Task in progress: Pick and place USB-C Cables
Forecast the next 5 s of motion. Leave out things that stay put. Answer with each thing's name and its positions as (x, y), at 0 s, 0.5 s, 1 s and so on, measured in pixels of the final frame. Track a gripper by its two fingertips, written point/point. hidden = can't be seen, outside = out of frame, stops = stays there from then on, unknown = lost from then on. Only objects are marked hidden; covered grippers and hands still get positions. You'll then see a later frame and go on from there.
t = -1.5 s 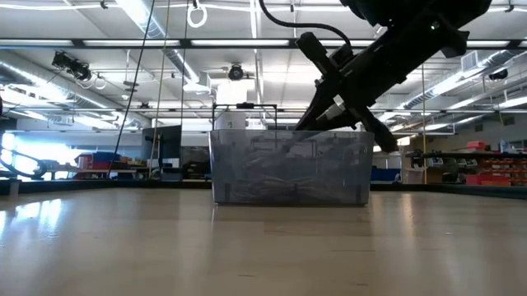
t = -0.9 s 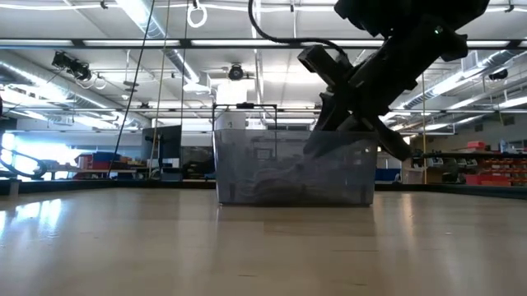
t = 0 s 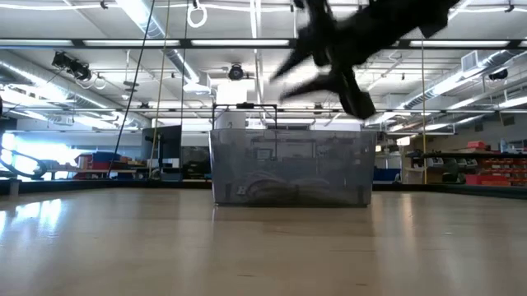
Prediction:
translucent gray plastic bin: (292, 168) (292, 168) (292, 168) (292, 168) (292, 168) (292, 168) (307, 168) stops
bundled white USB-C cable: (290, 187) (290, 187) (290, 187) (290, 187) (290, 187) (290, 187) (301, 188) stops
bundled white USB-C cable: hidden hidden hidden hidden hidden hidden hidden (301, 112) (303, 80) (304, 94) (305, 122)
robot's left gripper: outside outside (229, 81)/(230, 79) (239, 147)/(237, 145) (250, 166)/(248, 166) (254, 186)/(251, 186) (254, 188)/(253, 189) (278, 127)/(278, 127) (269, 64)/(269, 64) (270, 105)/(270, 105) (264, 144)/(264, 144)
robot's right gripper: (271, 85)/(280, 101) (305, 32)/(310, 46) outside outside outside outside outside outside outside outside outside

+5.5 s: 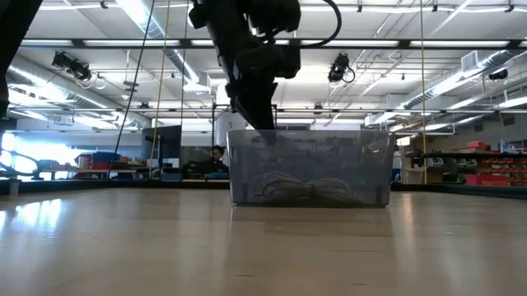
translucent gray plastic bin: (310, 169) (310, 169) (310, 169) (310, 169) (310, 169) (310, 169) (309, 169) (302, 169) stops
bundled white USB-C cable: (306, 150) (305, 170) (304, 178) (304, 178) (304, 178) (304, 178) (303, 178) (296, 178) stops
robot's left gripper: (273, 141)/(273, 141) (271, 158)/(271, 158) (269, 167)/(270, 166) (277, 95)/(279, 91) (220, 24)/(220, 21) (198, 7)/(198, 4) (196, 5)/(196, 2) (196, 5)/(196, 2) outside outside (114, 0)/outside
robot's right gripper: outside outside outside outside (374, 48)/(374, 48) (405, 123)/(405, 123) (385, 143)/(385, 143) (362, 139)/(362, 139) (352, 30)/(352, 30) outside outside

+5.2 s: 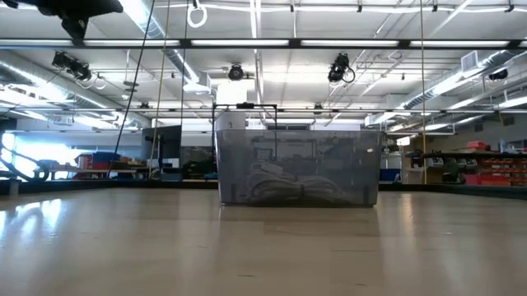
robot's left gripper: (120, 4)/(120, 3) (135, 5)/(135, 5) (132, 31)/(132, 31) (141, 64)/(141, 64) (141, 67)/(141, 67) (131, 28)/(131, 28) (134, 55)/(133, 54) (139, 83)/(138, 82) (138, 87)/(137, 87) stops
robot's right gripper: outside outside outside outside (425, 57)/(424, 58) (425, 59)/(424, 60) (424, 53)/(423, 54) (425, 60)/(424, 61) (426, 68)/(425, 69) stops

